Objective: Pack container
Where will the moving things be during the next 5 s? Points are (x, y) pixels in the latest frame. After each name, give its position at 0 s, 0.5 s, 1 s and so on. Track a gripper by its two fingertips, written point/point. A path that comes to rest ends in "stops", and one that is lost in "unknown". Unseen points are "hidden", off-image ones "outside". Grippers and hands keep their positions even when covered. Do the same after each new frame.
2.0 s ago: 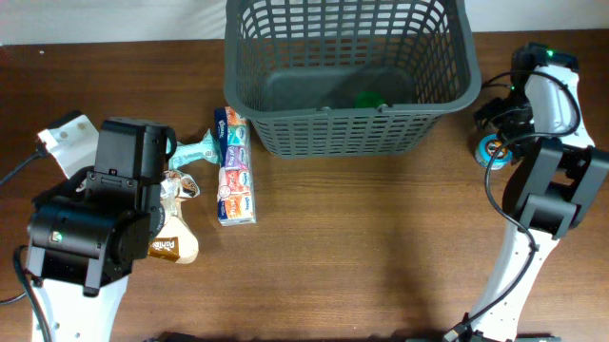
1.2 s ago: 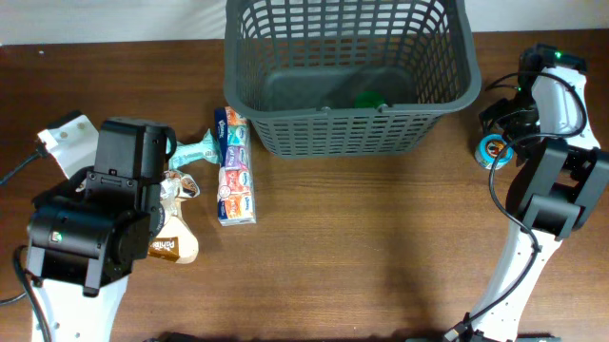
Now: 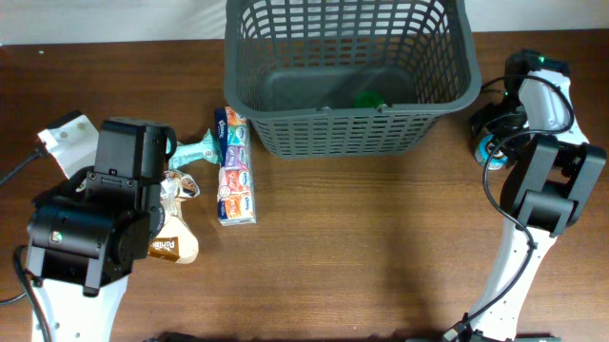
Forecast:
robot's right gripper: (476, 138)/(506, 166) (476, 137)/(505, 165) (475, 135)/(505, 163) (473, 132)/(502, 160) (472, 132)/(502, 160) (472, 132)/(501, 159) (472, 132)/(501, 160) (474, 137)/(492, 156) (478, 142)/(490, 155) (478, 142)/(491, 155) (496, 140)/(510, 153)

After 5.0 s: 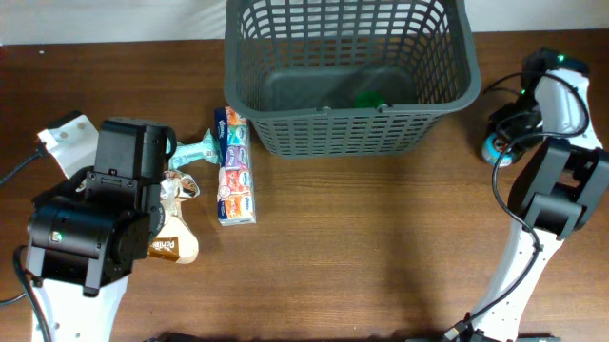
small blue tin can: (499, 150) (505, 98) (512, 45) (496, 5) (408, 22) (389, 53) (398, 73) (405, 90) (403, 92) (400, 101) (396, 114)
robot's right gripper: (494, 142)/(508, 155) (546, 68)/(562, 84) (600, 8)/outside outside (394, 4)/(418, 11) (374, 43)/(395, 47) (382, 69)/(402, 72) (396, 86)/(415, 89) (393, 88)/(413, 91) (388, 87)/(417, 92) (383, 87)/(422, 93)

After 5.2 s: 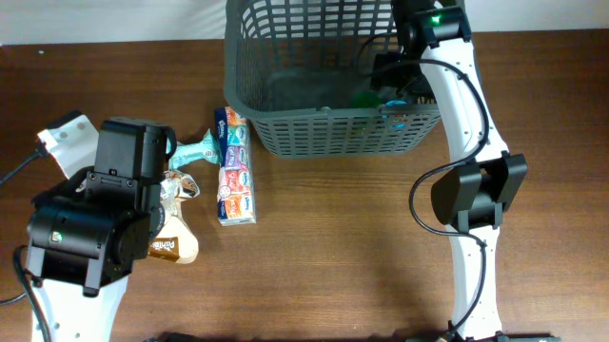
robot's left gripper: (59, 199)/(121, 161) (59, 199)/(121, 161) (59, 199)/(121, 161) (59, 199)/(121, 161) (72, 195)/(133, 158) (131, 200)/(188, 170) (181, 195)/(236, 179) (201, 186)/(251, 179) (209, 204)/(255, 195) (200, 209)/(242, 190) (201, 201)/(241, 177)
robot's right gripper: (380, 85)/(424, 92) (403, 17)/(455, 30) (597, 3)/outside (567, 84)/outside (561, 108)/outside (565, 104)/outside stops

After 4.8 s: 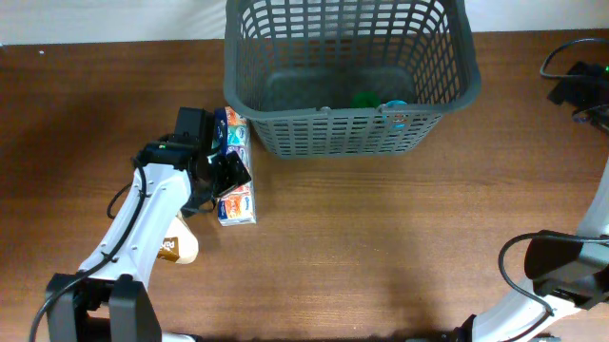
long multicolored tissue pack: (234, 165) (234, 165) (234, 165) (234, 165) (234, 165) (234, 165) (232, 163) (227, 160) (209, 144) (139, 137) (172, 106)
robot's left gripper: (202, 202)/(242, 179) (204, 201)/(243, 179) (209, 198)/(249, 178) (211, 199)/(251, 180) (214, 202)/(251, 185) (223, 197)/(242, 188) (230, 193)/(233, 192) (225, 195)/(229, 193) (213, 177)/(218, 174) (146, 189)/(151, 185) (107, 77)/(114, 73)

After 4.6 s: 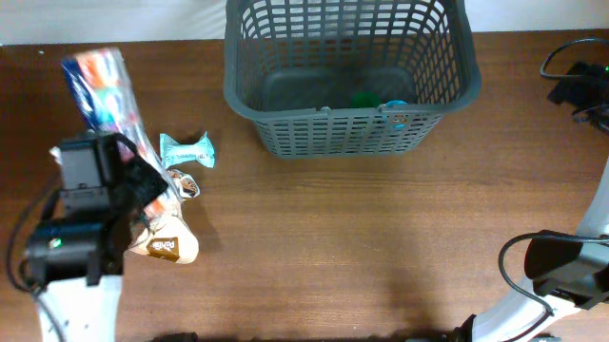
long multicolored tissue pack: (123, 136) (185, 99) (246, 61) (296, 35) (301, 55) (311, 73) stops
robot's left gripper: (138, 178)/(143, 174) (118, 49)/(125, 45) (281, 32)/(288, 30) (285, 56)/(291, 55) (284, 71)/(294, 68) (270, 70)/(307, 63) (185, 64)/(249, 50) (79, 179)/(124, 127) (88, 176)/(145, 145) (131, 212)/(183, 202) (134, 203)/(184, 196)

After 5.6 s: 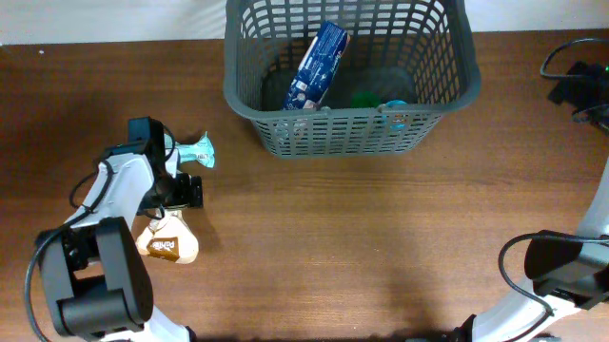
tan and brown snack bag: (167, 219) (167, 219) (171, 216) (139, 172) (129, 78) (238, 29) (302, 40) (293, 62) (285, 74) hidden (271, 89)
robot's left gripper: (153, 210)/(197, 205) (158, 216)/(201, 210) (177, 209)/(181, 209) (169, 192)/(169, 192) (69, 54)/(69, 54) outside (297, 12)/(297, 12) (293, 42)/(294, 42) (276, 61)/(313, 60) (250, 20)/(309, 24) (93, 95)/(169, 80)

